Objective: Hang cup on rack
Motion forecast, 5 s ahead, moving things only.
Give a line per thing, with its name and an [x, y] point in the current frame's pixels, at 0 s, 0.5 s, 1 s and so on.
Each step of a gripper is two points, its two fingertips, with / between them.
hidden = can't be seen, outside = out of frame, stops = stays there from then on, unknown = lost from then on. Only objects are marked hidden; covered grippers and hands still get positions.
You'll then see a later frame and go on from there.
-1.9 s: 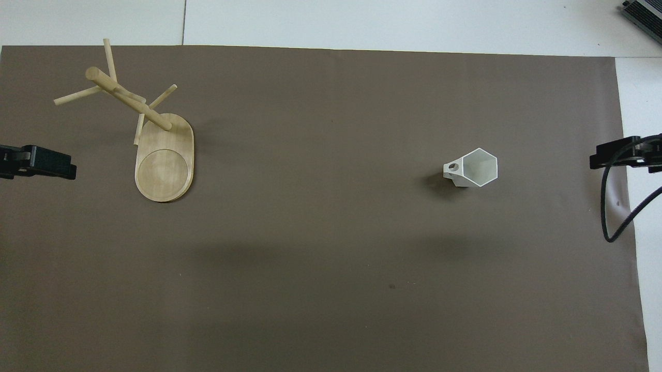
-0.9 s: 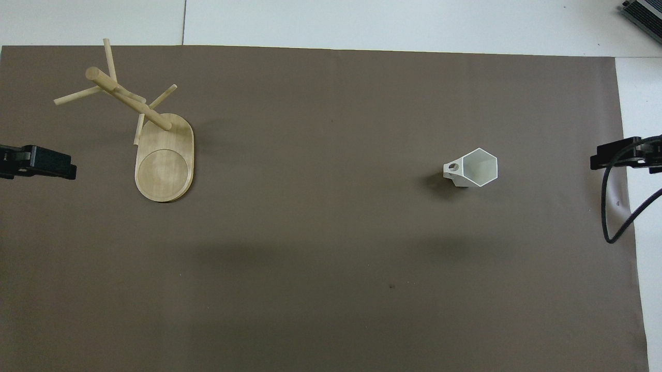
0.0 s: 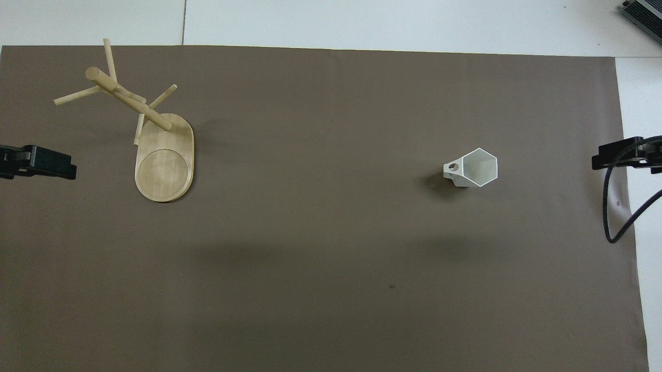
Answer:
robot's right gripper: [652, 167]/[597, 163] [652, 167]/[597, 163] [652, 167]/[596, 163] [652, 167]/[597, 163] [652, 167]/[597, 163] [650, 168]/[595, 164] [633, 175]/[581, 170] [613, 175]/[564, 169] [592, 177]/[546, 168] [559, 180]/[517, 170] [546, 175]/[507, 166]

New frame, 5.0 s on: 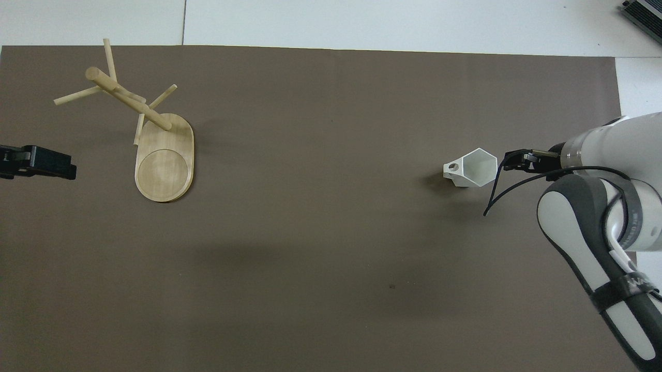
white hexagonal cup: [473, 168] [473, 168] [473, 168] [473, 168] [473, 168] [473, 168] [473, 168] [476, 168] [477, 170] [481, 169] [491, 163]
robot's right gripper: [545, 175]/[506, 165] [536, 175]/[498, 166] [529, 177]/[491, 168] [522, 179]/[485, 171] [520, 182]/[483, 173] [519, 183]/[484, 172] [508, 181]/[483, 175] [499, 180]/[487, 177] [494, 178]/[491, 178] [497, 179]/[495, 178] [511, 172]/[508, 171]

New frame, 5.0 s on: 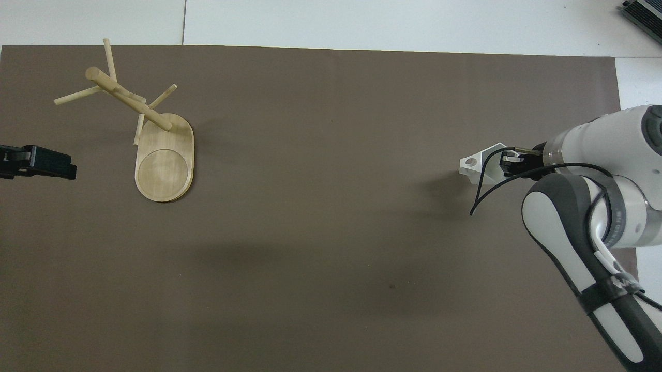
white hexagonal cup: [489, 164] [512, 148] [525, 147] [540, 154] [550, 158] [519, 161] [464, 152] [404, 146] [357, 146] [308, 139] [278, 137]
robot's left gripper: [69, 172]/[10, 172] [69, 172]/[10, 172] [69, 172]/[10, 172] [69, 172]/[10, 172] [73, 172]/[14, 172] [74, 172]/[15, 171] [96, 184]/[38, 182] [149, 198]/[96, 218] [194, 201]/[157, 242] [197, 173]/[188, 228] [182, 146]/[189, 203]
robot's right gripper: [509, 172]/[507, 172] [531, 157]/[528, 156] [550, 156]/[547, 155] [571, 163]/[568, 163] [582, 167]/[578, 166] [543, 171]/[540, 170] [490, 160]/[487, 160] [425, 151]/[421, 151] [380, 157]/[377, 156] [336, 157]/[333, 155] [298, 155]/[295, 153]

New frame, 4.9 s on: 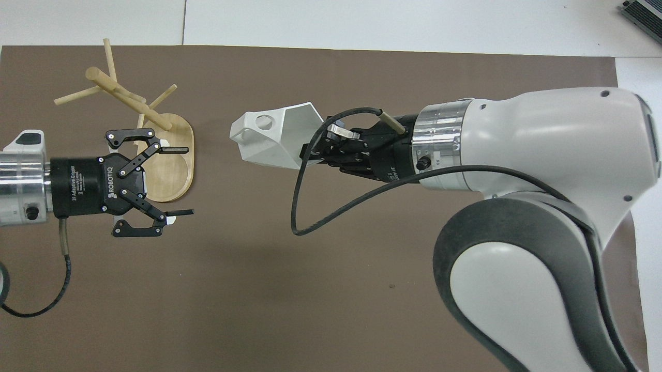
white hexagonal cup: [281, 136] [263, 140] [250, 142] [246, 143] [246, 144] [244, 146] [247, 148] [247, 151] [238, 157] [225, 162] [202, 139]
robot's left gripper: [186, 151]/[191, 208] [186, 138]/[195, 195] [195, 118]/[208, 173] [225, 121]/[235, 179] [231, 123]/[240, 181] [233, 127]/[240, 173] [234, 129]/[242, 175] [236, 132]/[242, 177] [227, 137]/[233, 181] [210, 148]/[215, 189] [184, 133]/[200, 167]
robot's right gripper: [307, 154]/[304, 152] [282, 158]/[279, 156] [275, 161]/[272, 159] [274, 161]/[271, 159] [273, 161]/[270, 159] [273, 163]/[270, 161] [276, 164]/[267, 158] [295, 172]/[256, 147] [297, 173]/[256, 146] [304, 169]/[260, 148] [325, 156]/[280, 143]

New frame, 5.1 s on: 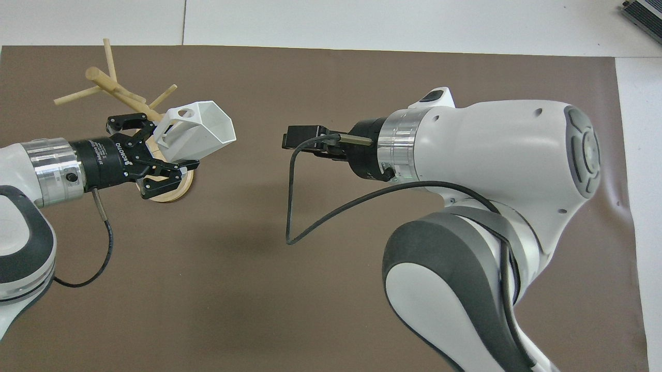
white hexagonal cup: [195, 131] [186, 128] [176, 121] [180, 118] [173, 115] [166, 112] [161, 109] [158, 108] [154, 107] stops
robot's left gripper: [176, 129]/[195, 160] [165, 130]/[190, 155] [155, 127]/[183, 147] [160, 126]/[189, 144] [154, 125]/[183, 140] [148, 123]/[178, 136] [144, 122]/[175, 133] [141, 121]/[172, 131] [139, 122]/[171, 131] [135, 123]/[167, 129] [127, 123]/[166, 130]
robot's right gripper: [333, 152]/[288, 141] [381, 128]/[335, 130] [434, 109]/[391, 123] [475, 100]/[435, 124] [511, 105]/[470, 132] [543, 112]/[502, 139] [574, 113]/[533, 142] [599, 122]/[558, 150] [606, 141]/[560, 157] [609, 159]/[560, 162] [632, 164]/[582, 162]

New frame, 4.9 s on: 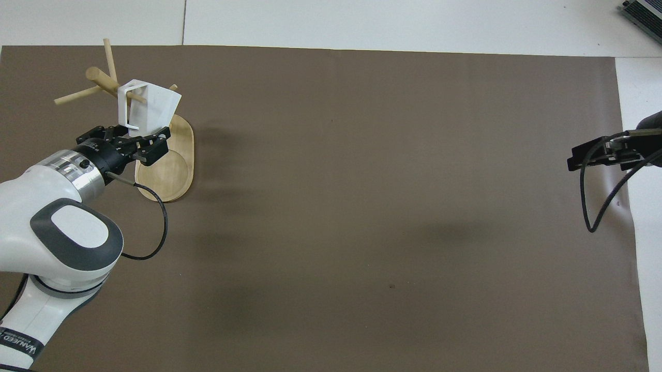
robot's left gripper: [130, 123]/[165, 129] [114, 122]/[154, 129] [93, 120]/[133, 130] [83, 131]/[121, 155] [93, 138]/[112, 180] [99, 154]/[89, 199] [98, 179]/[61, 210] [92, 200]/[43, 206] [74, 198]/[18, 196] [69, 180]/[12, 178] [72, 181]/[14, 177]
robot's right gripper: [623, 165]/[573, 164] [654, 155]/[603, 151] [652, 155]/[601, 152] [647, 155]/[596, 151] stops

